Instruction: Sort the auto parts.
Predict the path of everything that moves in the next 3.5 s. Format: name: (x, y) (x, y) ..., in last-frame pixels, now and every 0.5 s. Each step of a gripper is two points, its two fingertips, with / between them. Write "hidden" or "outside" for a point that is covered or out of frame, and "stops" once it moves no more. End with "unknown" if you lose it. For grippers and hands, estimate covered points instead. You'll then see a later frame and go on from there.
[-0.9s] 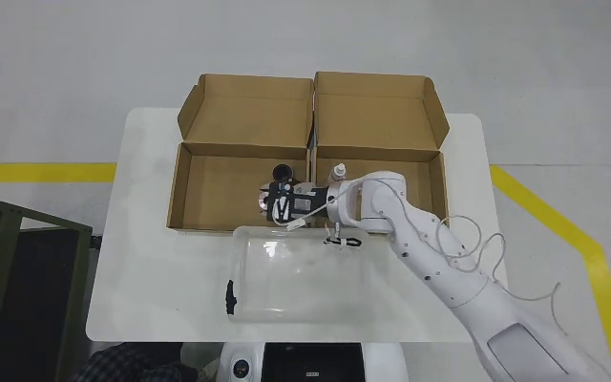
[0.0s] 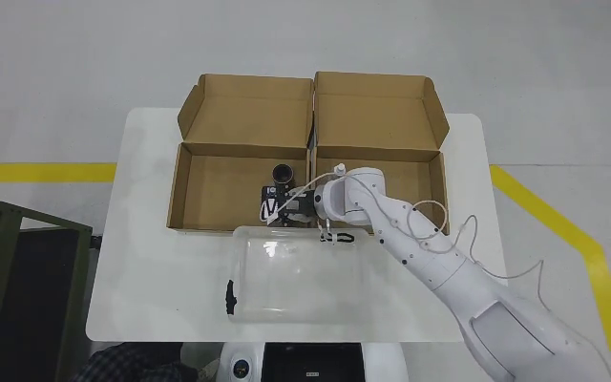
robot's right gripper: (266, 218)/(267, 200) (269, 216)/(269, 198) (267, 213)/(268, 191) (259, 205)/(262, 175) (277, 204)/(286, 169) (333, 228)/(361, 177) (393, 237)/(439, 185) (407, 239)/(457, 189)

